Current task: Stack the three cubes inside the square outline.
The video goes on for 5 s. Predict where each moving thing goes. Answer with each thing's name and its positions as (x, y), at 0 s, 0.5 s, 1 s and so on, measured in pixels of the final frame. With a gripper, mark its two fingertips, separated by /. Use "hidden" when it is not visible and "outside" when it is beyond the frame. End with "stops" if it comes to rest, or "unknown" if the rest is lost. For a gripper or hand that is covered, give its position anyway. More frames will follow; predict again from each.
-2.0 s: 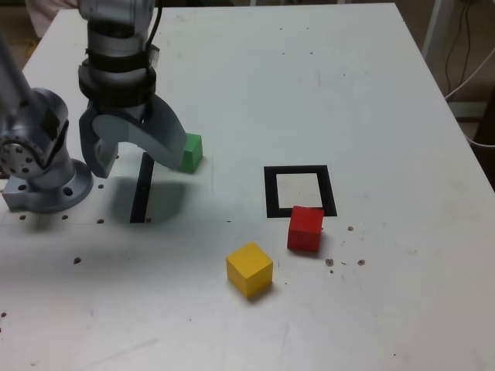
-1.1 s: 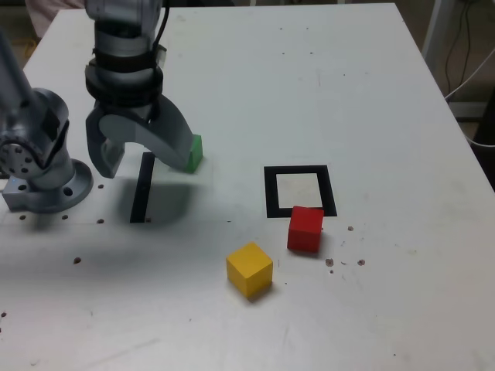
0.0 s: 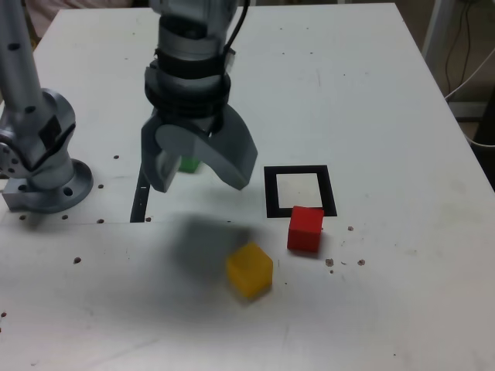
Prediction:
red cube: (306, 229) (306, 229) (306, 229) (306, 229) (306, 229) (305, 229) (304, 228) (299, 227) (292, 217) (289, 197) (295, 182)
gripper: (243, 201)/(171, 179) (278, 211)/(203, 186) (309, 217)/(234, 191) (325, 237)/(253, 208) (335, 247)/(267, 219) (333, 250)/(274, 226) (304, 241)/(277, 230) (302, 237)/(280, 228) (298, 231)/(276, 223) (294, 195)/(273, 189) (302, 173)/(281, 169)

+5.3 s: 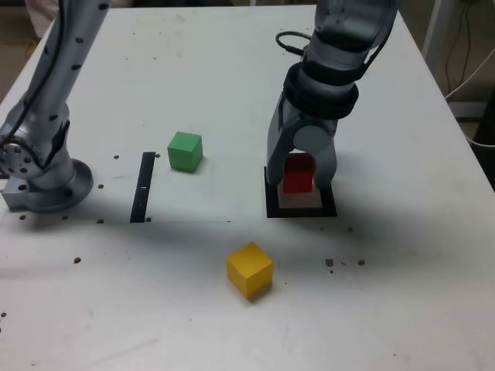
red cube: (298, 173) (299, 179) (300, 183) stops
gripper: (304, 182)/(283, 178) (305, 190)/(284, 185) (340, 199)/(278, 184) (336, 184)/(270, 170) (310, 203)/(238, 185) (295, 256)/(217, 230) (297, 272)/(220, 244) (277, 277)/(214, 229) (275, 287)/(218, 231) (282, 314)/(228, 256) (268, 303)/(229, 264)

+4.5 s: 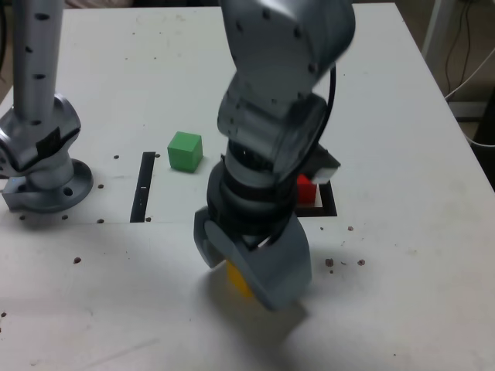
yellow cube: (250, 269) (250, 269) (248, 269) (244, 268) (247, 250) (260, 207) (273, 164) (288, 150) (298, 153) (303, 159) (305, 161)
gripper: (282, 314)/(228, 256) (268, 303)/(229, 264) (252, 278)/(234, 260) (253, 281)/(234, 263) (249, 264)/(229, 246) (255, 224)/(229, 211) (285, 176)/(259, 170) (295, 162)/(271, 157) (305, 163)/(282, 158) (309, 171)/(286, 167) (328, 177)/(289, 169)

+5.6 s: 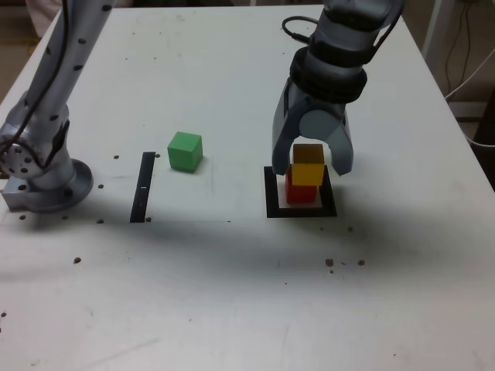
green cube: (185, 151) (185, 151) (185, 151) (185, 151) (185, 151) (185, 151) (185, 151) (185, 151) (187, 148) (189, 144) (203, 135)
gripper: (348, 180)/(283, 164) (340, 142)/(271, 129) (292, 126)/(223, 110) (250, 123)/(183, 105) (222, 136)/(159, 114) (221, 149)/(160, 126) (223, 169)/(168, 148) (201, 170)/(175, 160) (192, 166)/(174, 159) (191, 165)/(173, 159) (209, 148)/(190, 141)

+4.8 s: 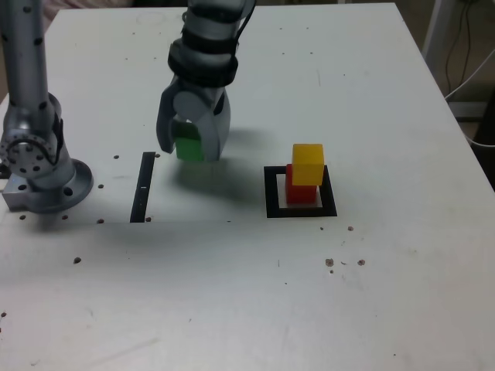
green cube: (191, 141) (222, 126) (252, 110) (282, 114) (302, 126) (305, 133) (304, 138) stops
gripper: (199, 158)/(181, 151) (224, 130)/(203, 124) (261, 124)/(239, 118) (292, 128)/(270, 123) (313, 145)/(291, 139) (312, 151)/(290, 146) (310, 155)/(287, 149) (352, 163)/(283, 144) (353, 162)/(283, 142) (346, 131)/(271, 116) (330, 126)/(255, 110)

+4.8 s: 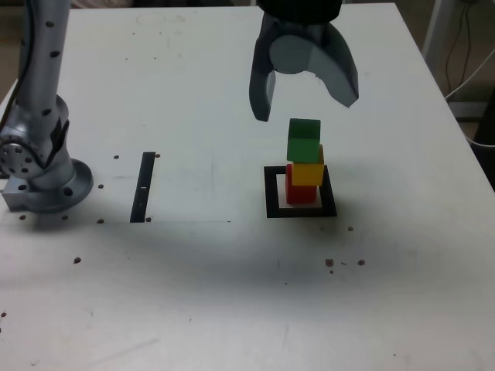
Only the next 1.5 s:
gripper: (345, 126)/(269, 111) (286, 122)/(212, 103) (217, 123)/(145, 102) (191, 153)/(121, 135)

